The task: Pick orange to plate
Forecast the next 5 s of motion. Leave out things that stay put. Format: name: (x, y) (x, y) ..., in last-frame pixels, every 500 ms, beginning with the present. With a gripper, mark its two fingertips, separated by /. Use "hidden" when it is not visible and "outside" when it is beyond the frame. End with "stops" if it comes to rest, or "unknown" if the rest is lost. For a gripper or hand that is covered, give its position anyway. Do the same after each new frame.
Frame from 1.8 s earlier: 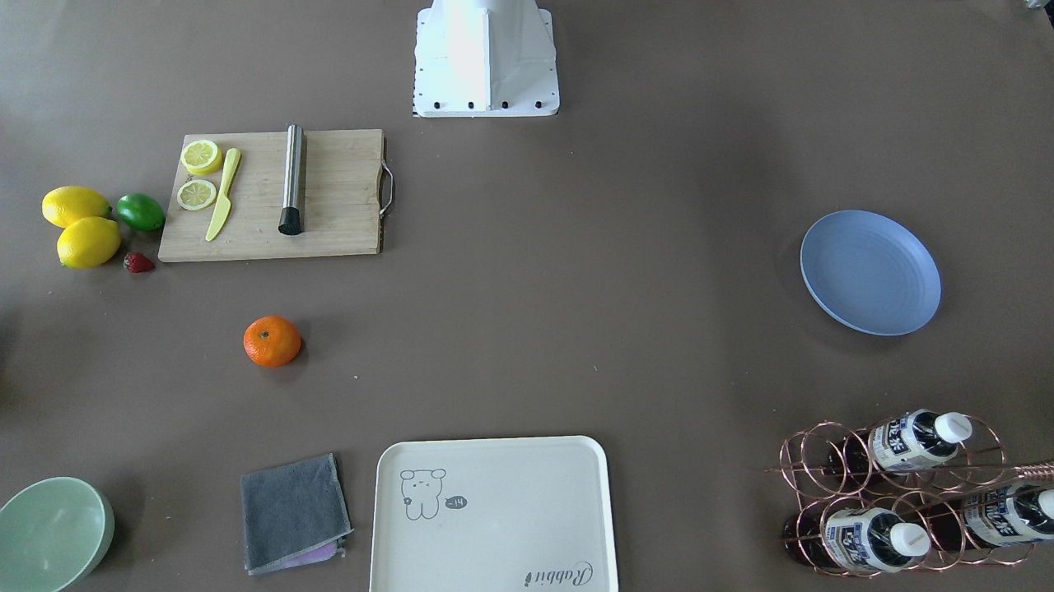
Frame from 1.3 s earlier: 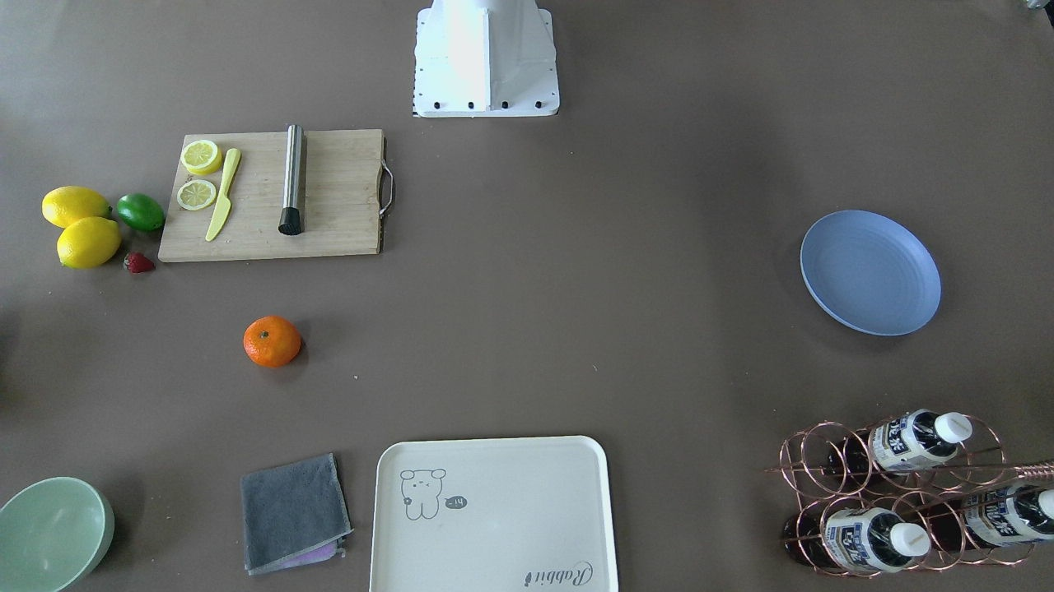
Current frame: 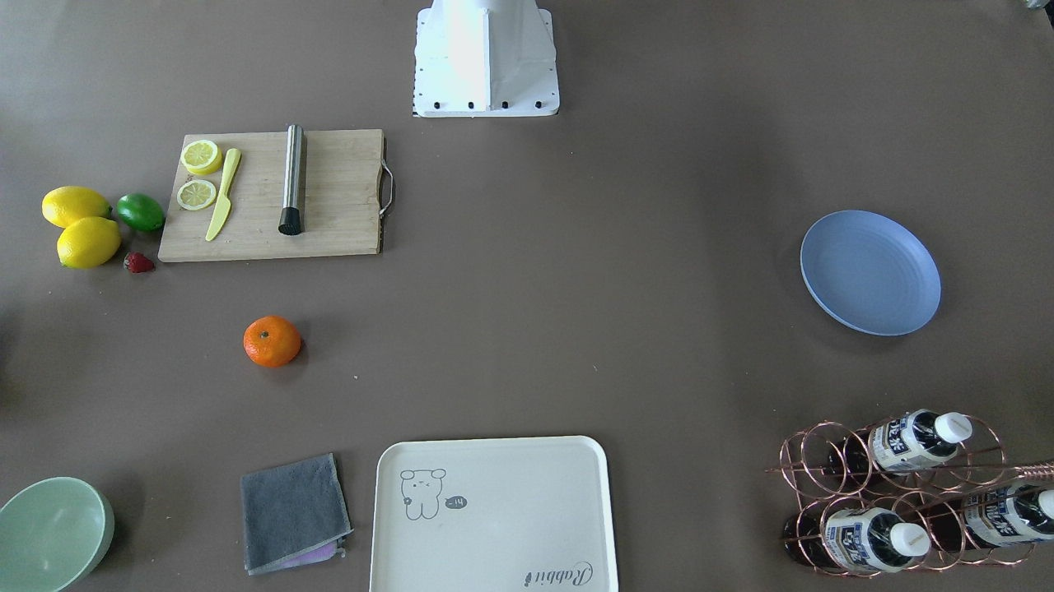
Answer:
robot's left gripper: outside outside outside outside outside outside outside outside outside outside/(1010, 255) (1008, 285)/(957, 271)

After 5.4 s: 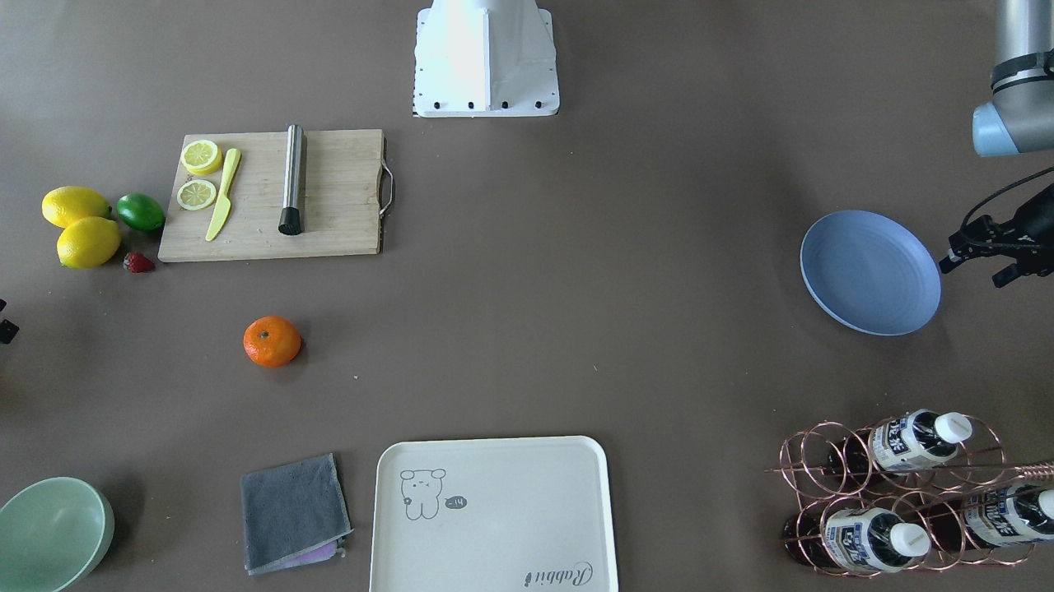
blue plate: (870, 273) (870, 273) (870, 273) (869, 270) (864, 266) (854, 260) (840, 260) (727, 262) (613, 263) (499, 265) (487, 272)
robot's left gripper: (988, 285)/(939, 271) (963, 282)/(915, 268) (942, 280)/(896, 264) (935, 277)/(894, 263) (914, 272)/(906, 270) (910, 272)/(907, 272) (907, 268)/(905, 267) (822, 265)/(820, 264) (678, 270)/(676, 270) (564, 257)/(562, 257) (543, 264)/(540, 263)
robot's right gripper: (7, 336)/outside (34, 339)/outside (39, 341)/outside (37, 343)/outside (37, 343)/outside (37, 344)/outside (42, 345)/outside (114, 356)/(47, 351) (190, 354)/(125, 347) (235, 345)/(172, 339) (252, 340)/(189, 335)

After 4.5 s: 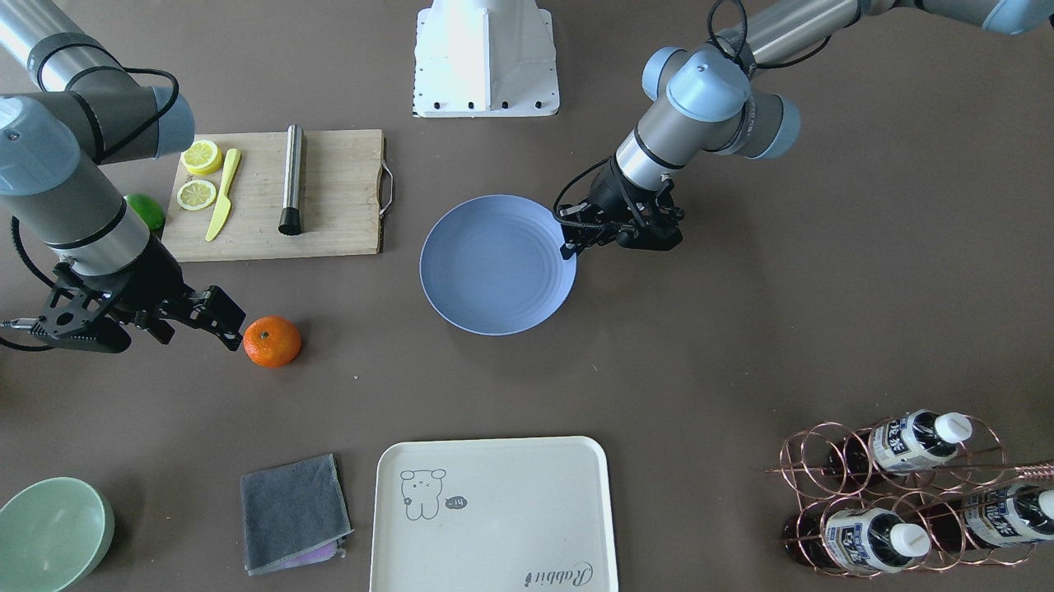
blue plate: (497, 265) (487, 272) (476, 280) stops
orange: (272, 342) (272, 342) (272, 342) (272, 342) (272, 342) (275, 343) (283, 346) (304, 342) (369, 312) (434, 283) (472, 267)
robot's left gripper: (564, 257)/(561, 257) (543, 264)/(540, 263) (563, 267)/(528, 265) (592, 275)/(542, 272) (598, 275)/(548, 272) (601, 274)/(552, 271) (601, 273)/(551, 269) (654, 287)/(603, 281) (752, 290)/(702, 283) (813, 280)/(764, 271) (831, 280)/(782, 271)
robot's right gripper: (235, 345)/(172, 339) (252, 340)/(189, 335) (261, 337)/(198, 333) (276, 333)/(215, 329) (290, 336)/(229, 333) (298, 344)/(238, 340) (299, 353)/(251, 349) (329, 346)/(280, 342) (415, 304)/(367, 302) (471, 271)/(426, 271) (499, 270)/(455, 269)

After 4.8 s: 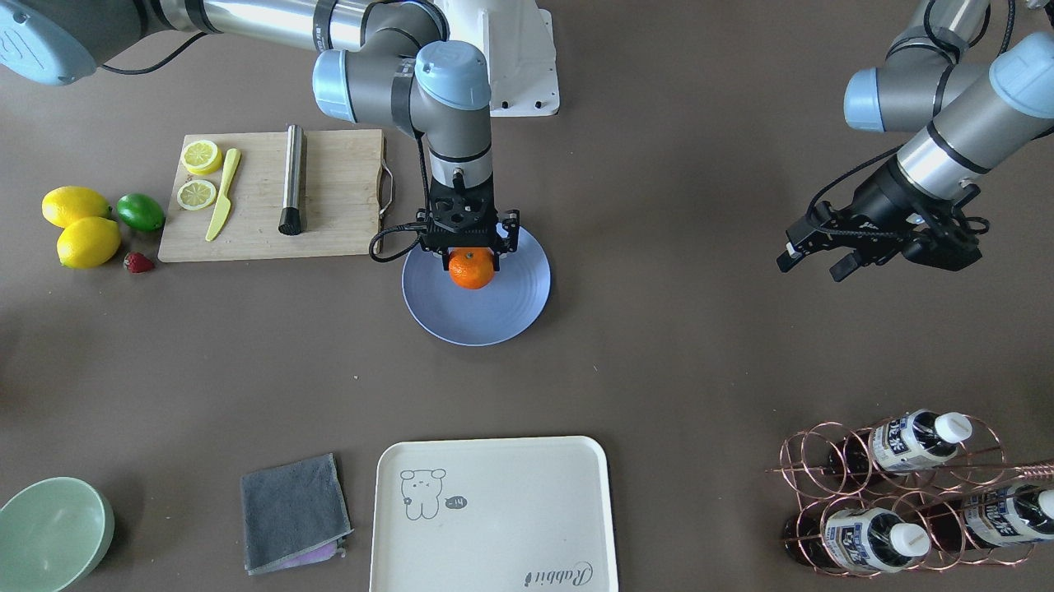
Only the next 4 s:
robot's left gripper: (826, 279)/(777, 269) (834, 282)/(784, 273) (834, 283)/(785, 273) (877, 282)/(826, 269) outside/(1011, 232) outside outside outside outside
robot's right gripper: (492, 270)/(448, 269) (503, 272)/(453, 271) (511, 261)/(451, 261) (452, 235)/(383, 235) (278, 245)/(201, 248) (23, 240)/outside outside outside outside

